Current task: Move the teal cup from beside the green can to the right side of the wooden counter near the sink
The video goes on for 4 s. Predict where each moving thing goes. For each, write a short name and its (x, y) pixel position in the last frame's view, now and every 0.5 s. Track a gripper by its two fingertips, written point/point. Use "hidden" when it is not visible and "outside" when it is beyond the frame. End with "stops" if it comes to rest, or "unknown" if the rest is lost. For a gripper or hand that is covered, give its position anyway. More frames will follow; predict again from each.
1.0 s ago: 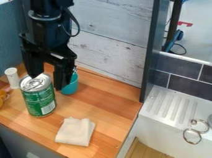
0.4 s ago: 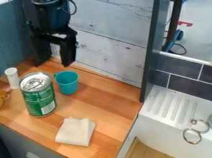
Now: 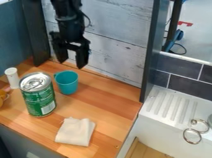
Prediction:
teal cup: (67, 82) (67, 82) (67, 82) (67, 82) (67, 81) (71, 81) (91, 85) (104, 97) (103, 104)
black robot gripper: (62, 63)/(80, 69) (67, 72)/(84, 78) (66, 81)/(82, 89) (67, 84)/(80, 91) (69, 83)/(77, 88) (75, 84)/(79, 87) (95, 90)/(98, 93) (107, 102)/(110, 105) (107, 111)/(111, 114)

